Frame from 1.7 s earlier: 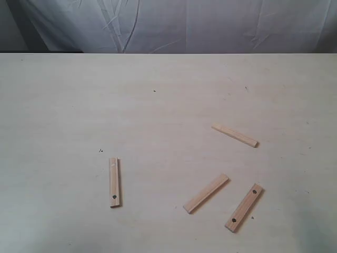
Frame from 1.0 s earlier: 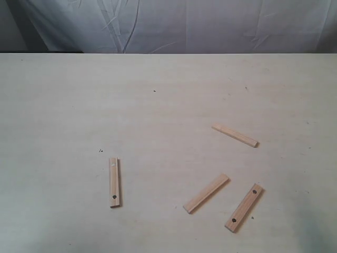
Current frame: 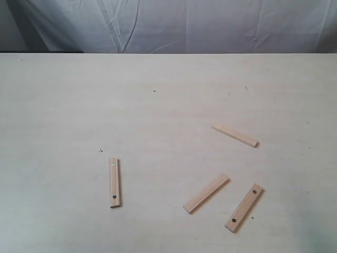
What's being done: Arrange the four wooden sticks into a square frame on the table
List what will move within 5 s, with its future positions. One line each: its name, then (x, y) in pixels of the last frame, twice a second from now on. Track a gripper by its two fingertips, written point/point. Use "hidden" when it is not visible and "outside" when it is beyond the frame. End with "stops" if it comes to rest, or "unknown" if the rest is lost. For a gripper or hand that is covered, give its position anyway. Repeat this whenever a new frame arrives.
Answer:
plain wooden stick: (206, 193) (206, 193) (206, 193) (206, 193) (206, 193) (206, 193) (209, 178) (212, 146) (212, 133) (211, 135) hidden
robot's left gripper: outside outside (48, 102)/(48, 102) (163, 157)/(164, 157) (208, 196)/(208, 196) (206, 185)/(217, 197) (203, 192)/(211, 202) (208, 123)/(217, 128) (209, 132)/(217, 137) (204, 132)/(217, 140) (201, 151)/(215, 162)

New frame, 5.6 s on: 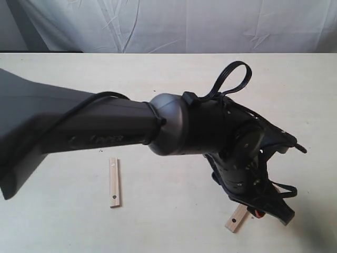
wooden stick with two dots: (244, 208) (244, 199) (243, 174) (241, 149) (240, 148) (240, 152) stops
robot's left gripper: (238, 192)/(265, 215) (235, 203)/(254, 220) (239, 181)/(249, 190) (238, 137)/(248, 143) (235, 149)/(244, 155) (233, 151)/(246, 161) (210, 117)/(211, 118) (158, 105)/(158, 105) (116, 132)/(116, 132) (83, 147)/(84, 148) (38, 144)/(38, 144)

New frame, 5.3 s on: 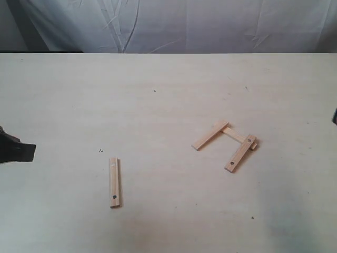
wooden stick with two dots: (114, 182) (114, 182) (119, 181) (145, 173) (171, 166) (195, 159) (210, 154) (216, 152) stops
robot's left gripper: (14, 147)/(14, 147) outside outside outside outside outside outside (0, 122)/(1, 122) (43, 131)/(43, 131) outside outside
robot's right gripper: (335, 118)/(336, 118) (192, 137)/(192, 137) (110, 175)/(113, 174) (102, 179)/(123, 172) (114, 188)/(125, 184) (206, 159)/(214, 153) (212, 156)/(219, 148) (215, 150)/(225, 141) (253, 142)/(253, 142) (295, 101)/(295, 101) (316, 99)/(316, 99)

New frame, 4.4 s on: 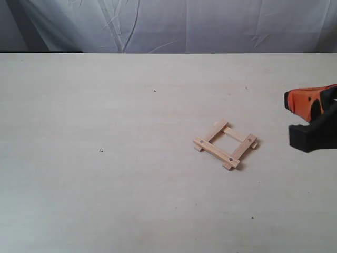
robot's right gripper: (288, 102)/(288, 102) (316, 99)/(316, 99) (333, 101)/(333, 101) outside outside outside stops

